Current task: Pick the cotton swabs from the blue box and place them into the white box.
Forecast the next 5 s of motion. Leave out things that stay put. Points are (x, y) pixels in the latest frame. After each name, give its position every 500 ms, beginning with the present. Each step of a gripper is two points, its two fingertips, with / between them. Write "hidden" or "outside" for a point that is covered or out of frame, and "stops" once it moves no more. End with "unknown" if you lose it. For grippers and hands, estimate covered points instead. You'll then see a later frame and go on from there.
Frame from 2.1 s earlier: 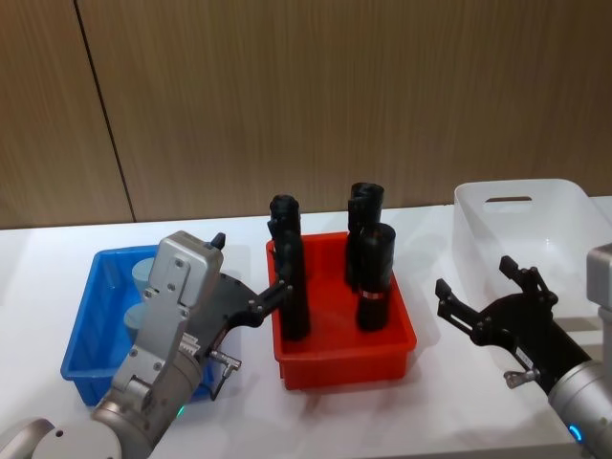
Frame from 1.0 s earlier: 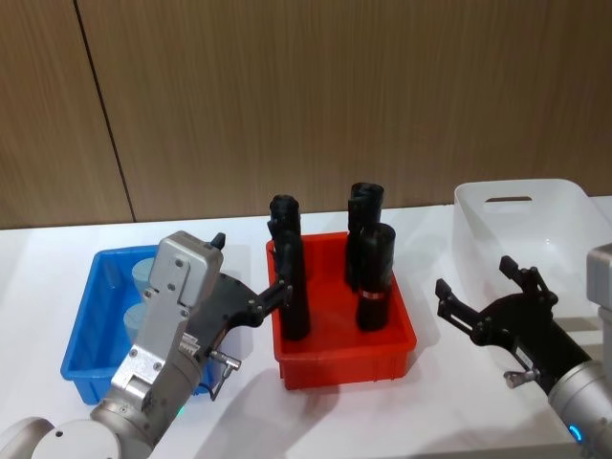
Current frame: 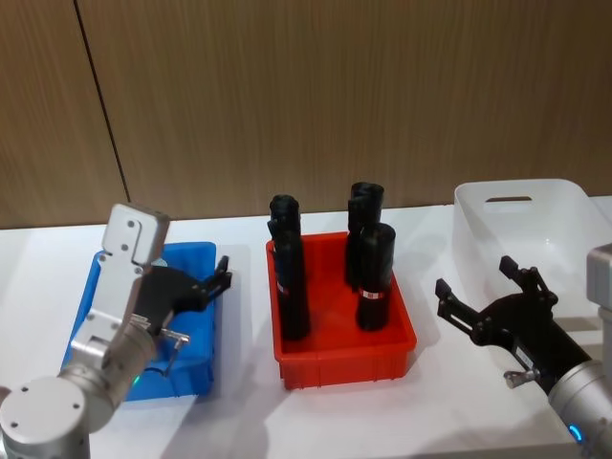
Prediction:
cotton swab jar with blue lid: (147, 332) (147, 332) (147, 332) (147, 332) (147, 332) (144, 332) (146, 311) (184, 270) (227, 234) (290, 222) (344, 218)
robot's left gripper: (161, 246)/(221, 265) (134, 260)/(192, 272) (126, 279)/(182, 285) (121, 300)/(176, 302) (119, 314)/(173, 315) (126, 320)/(162, 321) (128, 292)/(164, 297) (157, 243)/(194, 255) (209, 210)/(244, 228) (274, 197)/(306, 216) (332, 191)/(362, 211)

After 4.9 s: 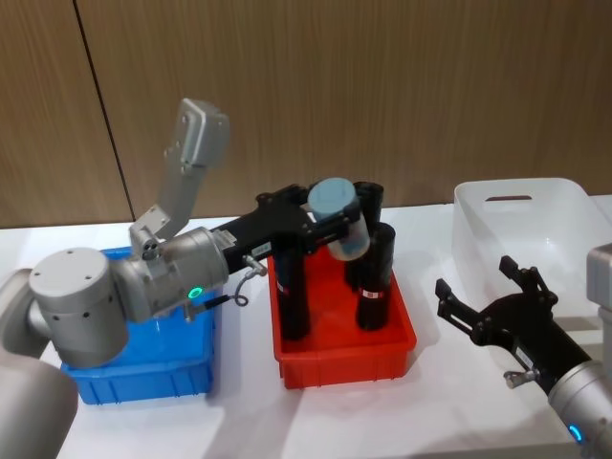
cotton swab jar with blue lid: (339, 219) (364, 216) (368, 216) (372, 215) (373, 215) (373, 215) (373, 214) (376, 208) (379, 206) (413, 206) (472, 202)
robot's left gripper: (326, 192)/(356, 212) (349, 189)/(377, 209) (356, 188)/(384, 209) (358, 188)/(386, 208) (359, 188)/(387, 208) (359, 188)/(387, 208) (359, 187)/(387, 208) (353, 184)/(392, 212) stops
robot's right gripper: (439, 289)/(501, 266) (437, 288)/(498, 264) (413, 281)/(471, 248) (383, 269)/(437, 228) (363, 263)/(415, 220) (353, 260)/(403, 218) (358, 246)/(389, 219) (360, 238)/(392, 212) (363, 236)/(395, 211) (392, 235)/(424, 214) (461, 223)/(495, 207)

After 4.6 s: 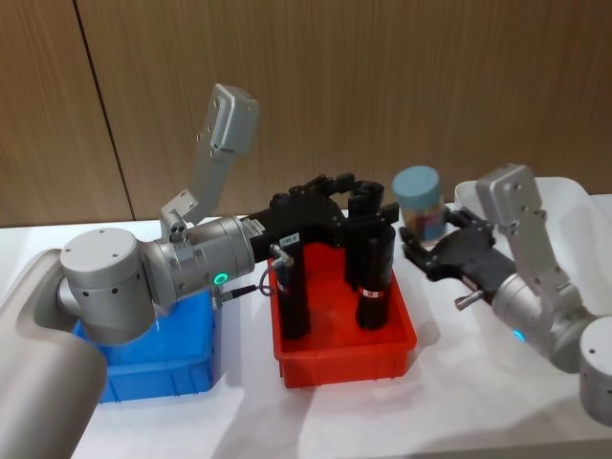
cotton swab jar with blue lid: (420, 206) (485, 201) (530, 202) (548, 228) (569, 292) (572, 288) stops
robot's left gripper: (351, 183)/(393, 214) (351, 183)/(393, 214) (351, 183)/(393, 214) (351, 183)/(393, 214) (351, 183)/(393, 214) (351, 183)/(393, 214) (351, 183)/(393, 214) (350, 184)/(392, 215) (324, 199)/(370, 231) (289, 216)/(340, 248) (258, 230)/(314, 261)
robot's right gripper: (406, 233)/(438, 213) (476, 221)/(510, 206) (516, 226)/(550, 215) (524, 237)/(559, 226) (517, 242)/(570, 226) (521, 231)/(575, 215) (536, 197)/(596, 182) (543, 186)/(606, 171) (514, 213)/(576, 196) (472, 254)/(533, 234) (440, 288)/(502, 265)

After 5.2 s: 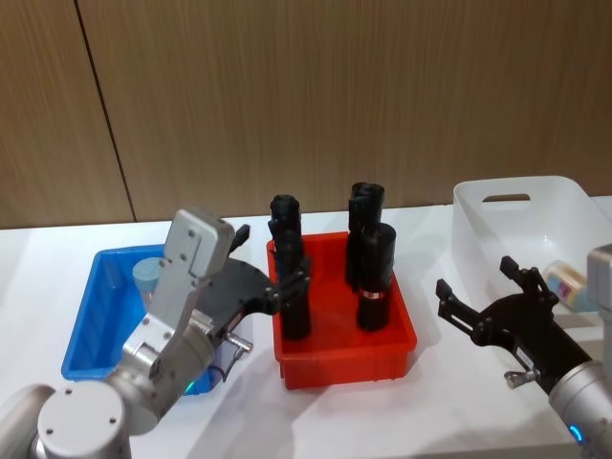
robot's left gripper: (245, 234)/(303, 264) (222, 242)/(284, 271) stops
robot's right gripper: (439, 289)/(500, 267) (439, 289)/(501, 266) (436, 285)/(495, 262) (428, 281)/(484, 257) (404, 281)/(453, 253) (385, 274)/(429, 246) (382, 262)/(422, 238) (382, 252)/(421, 231) (375, 251)/(411, 230) (362, 252)/(396, 230) (352, 254)/(379, 234)

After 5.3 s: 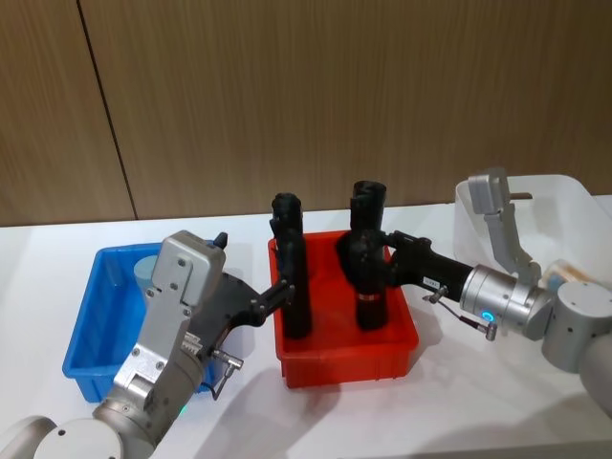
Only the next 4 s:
black roll with red label: (364, 281) (385, 245) (405, 209) (443, 177) (507, 168) (550, 195) (554, 218) (548, 229) (553, 248)
robot's right gripper: (351, 252)/(371, 236) (360, 230)/(379, 216) (394, 183)/(417, 171) (441, 147)/(470, 138) (499, 136)/(532, 129) (542, 160)/(574, 156) (546, 183)/(577, 181) (541, 191)/(571, 189) (524, 197)/(575, 195)

